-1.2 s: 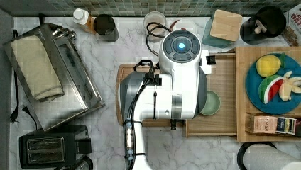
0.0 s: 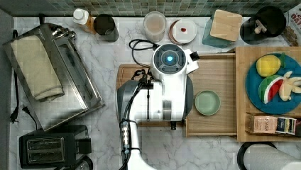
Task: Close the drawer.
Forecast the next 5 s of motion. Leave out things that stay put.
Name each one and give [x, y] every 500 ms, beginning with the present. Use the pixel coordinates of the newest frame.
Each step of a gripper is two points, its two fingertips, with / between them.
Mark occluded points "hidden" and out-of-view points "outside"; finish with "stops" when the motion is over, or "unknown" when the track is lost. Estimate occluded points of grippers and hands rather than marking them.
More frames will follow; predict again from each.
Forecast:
wooden drawer with black handle: [212, 95] [212, 95] [212, 95] [212, 95] [212, 95] [212, 95] [215, 95] [219, 95] [232, 95] [251, 94] [260, 94]
small green bowl: [207, 103] [207, 103] [207, 103] [207, 103] [207, 103] [207, 103] [211, 103] [215, 103] [227, 103] hidden hidden
gripper: [166, 80]/[162, 79] [157, 87]/[153, 86] [159, 84]/[155, 84] [155, 86]/[151, 86] [155, 91]/[152, 91] [157, 96]/[153, 97] [162, 95]/[159, 96] [174, 95]/[170, 96] [186, 94]/[182, 95] [209, 95]/[206, 95] [217, 93]/[213, 93]

